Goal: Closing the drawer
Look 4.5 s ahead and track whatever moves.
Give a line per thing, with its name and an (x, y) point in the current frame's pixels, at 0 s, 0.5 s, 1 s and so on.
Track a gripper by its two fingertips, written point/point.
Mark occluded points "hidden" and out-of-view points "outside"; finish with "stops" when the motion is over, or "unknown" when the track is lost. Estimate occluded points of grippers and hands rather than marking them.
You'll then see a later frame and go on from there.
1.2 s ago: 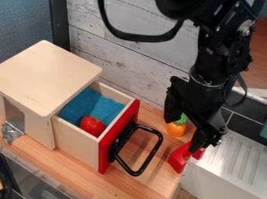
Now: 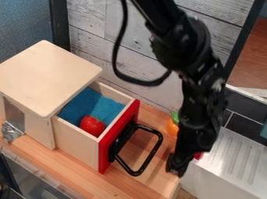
wooden drawer with red front and black handle: (103, 126) (103, 126) (102, 126) (95, 122) (84, 116) (73, 111) (61, 105) (57, 103) stops
red toy strawberry: (92, 126) (92, 126) (92, 126) (84, 122) (75, 117) hidden hidden hidden hidden hidden
black robot gripper: (186, 144)/(173, 173) (182, 154)/(168, 185) (171, 158)/(157, 189) (154, 156)/(138, 187) (141, 151)/(125, 183) (127, 149)/(111, 181) (114, 143)/(97, 175) (111, 142)/(100, 176) (115, 150)/(114, 186) (119, 156)/(125, 194)

